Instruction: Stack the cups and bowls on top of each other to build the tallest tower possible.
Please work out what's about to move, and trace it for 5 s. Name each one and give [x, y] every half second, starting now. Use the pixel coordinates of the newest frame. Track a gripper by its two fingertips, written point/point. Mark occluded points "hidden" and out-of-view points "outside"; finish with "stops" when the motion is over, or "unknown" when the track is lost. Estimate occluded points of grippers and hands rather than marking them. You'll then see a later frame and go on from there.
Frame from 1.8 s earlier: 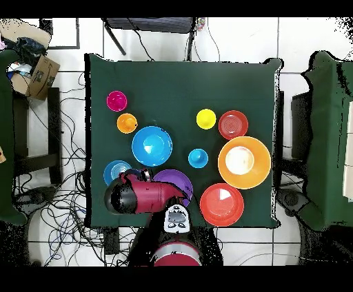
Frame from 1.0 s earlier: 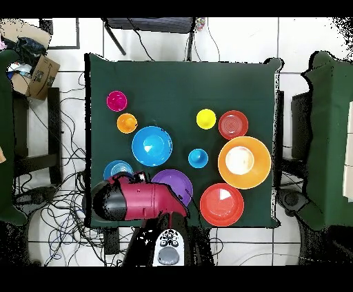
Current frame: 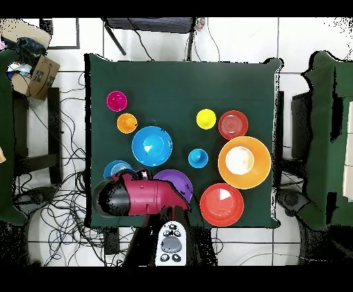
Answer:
gripper: [129, 171]/[141, 169] [130, 171]/[142, 169] [131, 172]/[142, 170] [131, 172]/[142, 170] [125, 175]/[136, 173] [116, 181]/[127, 179] [115, 181]/[126, 179] [117, 176]/[128, 175] stops

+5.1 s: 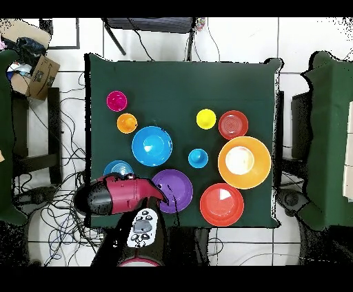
gripper: [118, 175]/[129, 174] [120, 174]/[131, 173] [127, 165]/[139, 165] [138, 159]/[149, 160] [144, 158]/[155, 159] [137, 159]/[148, 160] [131, 157]/[143, 157] [126, 154]/[138, 154] [126, 152]/[137, 152] [126, 152]/[138, 151] [129, 152]/[141, 152]

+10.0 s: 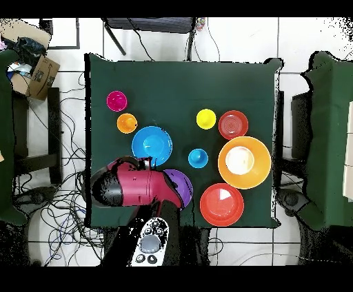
gripper: [135, 156]/[146, 156] [135, 156]/[146, 156] [135, 156]/[146, 156] [137, 155]/[148, 155] [144, 152]/[156, 152] [149, 139]/[160, 140] [146, 130]/[158, 131] [143, 126]/[155, 127] [142, 126]/[154, 127] [143, 125]/[156, 126] [158, 128]/[170, 130]

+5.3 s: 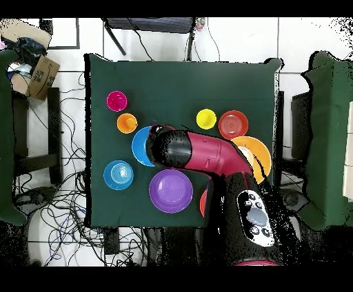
gripper: [161, 129]/[172, 131] [156, 130]/[168, 132] [147, 133]/[159, 134] [136, 135]/[148, 135] [169, 133]/[180, 136] [194, 134]/[205, 137] [184, 134]/[196, 135] [166, 135]/[178, 135] [144, 139]/[156, 137] [146, 141]/[158, 140] [150, 143]/[161, 142]

